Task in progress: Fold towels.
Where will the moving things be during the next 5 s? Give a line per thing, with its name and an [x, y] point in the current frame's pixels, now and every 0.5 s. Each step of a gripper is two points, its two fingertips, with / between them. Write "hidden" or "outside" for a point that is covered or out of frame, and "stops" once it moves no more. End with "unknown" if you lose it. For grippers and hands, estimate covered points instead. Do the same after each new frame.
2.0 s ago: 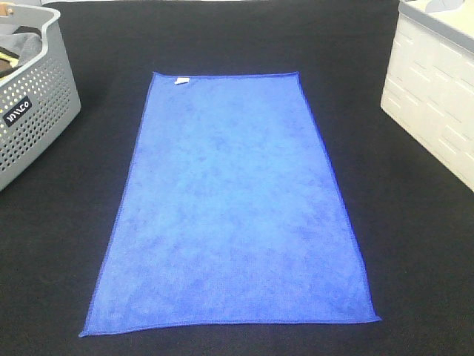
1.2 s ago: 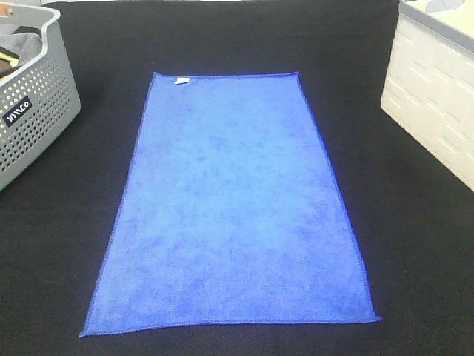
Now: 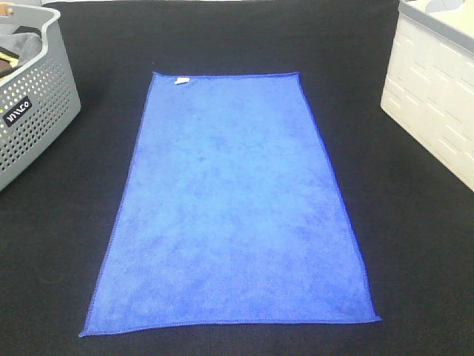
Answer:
left gripper: outside outside outside outside outside outside outside outside [66, 247]/[15, 271] [96, 260]/[51, 286] [133, 264]/[91, 289]
right gripper: outside outside outside outside outside outside outside outside [395, 223]/[449, 243] [371, 238]/[416, 258] [342, 255]/[384, 271]

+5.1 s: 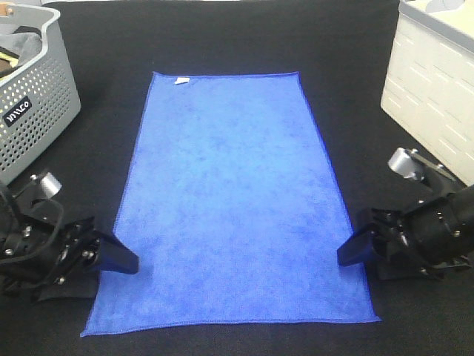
blue towel: [230, 208] [229, 208] [228, 208] [225, 229] [223, 226] [224, 195] [224, 165] [225, 141] [226, 135] [225, 139] [225, 141]
left gripper: [138, 265]/[96, 289] [131, 273]/[108, 288] [125, 281]/[119, 286] [96, 315]/[92, 322] [94, 293]/[90, 300] [119, 214]/[116, 219] [145, 134]/[142, 137] [148, 89]/[146, 93] [154, 84]/[152, 87] [166, 88]/[146, 96] [155, 110]/[124, 121]
right gripper: [338, 257]/[379, 272] [334, 268]/[357, 278] [329, 278]/[335, 283] [338, 291]/[342, 297] [335, 272]/[339, 278] [313, 201]/[317, 205] [292, 129]/[295, 132] [295, 89]/[299, 92] [298, 88]/[301, 91] [289, 98]/[316, 104] [292, 114]/[332, 122]

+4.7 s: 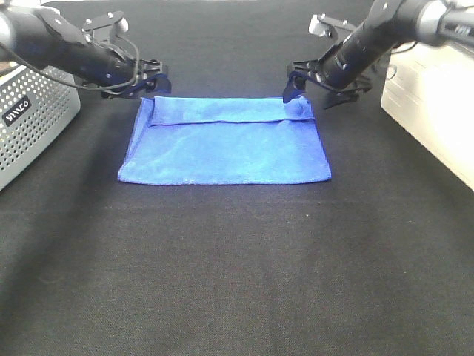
blue towel: [225, 141] [225, 141] [225, 141] [225, 141] [225, 142] [221, 154] [217, 166] [214, 157] [211, 149] [212, 153] [211, 153]
left gripper: [170, 89]/[141, 98] [148, 120]/[115, 133] [134, 147]/[100, 164] [144, 161]/[110, 178] [143, 171]/[122, 181] [124, 192]/[121, 194] [108, 193]/[104, 195] [113, 162]/[110, 165] [119, 132]/[116, 134] [140, 137]/[109, 151] [139, 141]/[112, 153]
right gripper: [284, 100]/[324, 108] [295, 120]/[336, 129] [305, 143]/[346, 154] [303, 163]/[344, 172] [297, 163]/[320, 169] [310, 177]/[314, 178] [316, 179]/[320, 180] [308, 155]/[312, 156] [300, 131]/[304, 132] [284, 138]/[316, 149] [283, 135]/[323, 148]

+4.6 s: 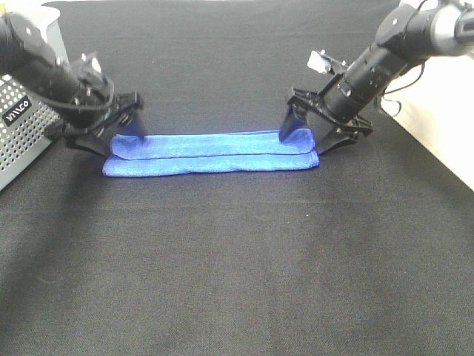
blue towel: [212, 154] [211, 153] [211, 153] [211, 152] [215, 148] [222, 146] [230, 148] [230, 148] [230, 148] [231, 149] [236, 149]
left gripper: [144, 138]/[108, 154] [138, 142]/[113, 153] [132, 146]/[118, 152] [130, 148]/[127, 150] [187, 130]/[183, 134] [242, 118]/[230, 127] [282, 109]/[249, 130] [208, 75]/[174, 94] [181, 79]/[147, 93] [178, 82]/[143, 95] [177, 87]/[142, 99]
right gripper: [281, 139]/[318, 153] [283, 134]/[324, 146] [286, 128]/[329, 140] [289, 123]/[333, 134] [289, 128]/[334, 139] [293, 133]/[338, 144] [297, 136]/[343, 146] [265, 120]/[307, 137] [208, 102]/[252, 122] [200, 124]/[241, 144] [244, 125]/[282, 145]

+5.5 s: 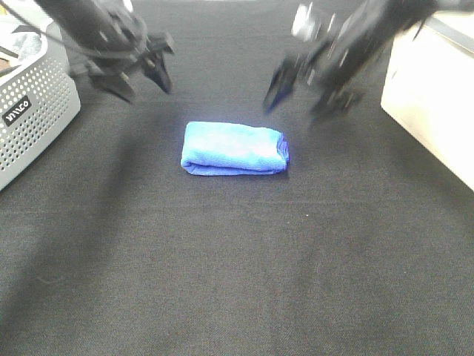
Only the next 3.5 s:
left gripper: [170, 91]/[132, 100] [123, 53]/[78, 58] outside outside outside outside outside outside
right gripper: [266, 110]/[311, 119] [295, 75]/[345, 88] [358, 70]/[420, 73] outside outside outside outside outside

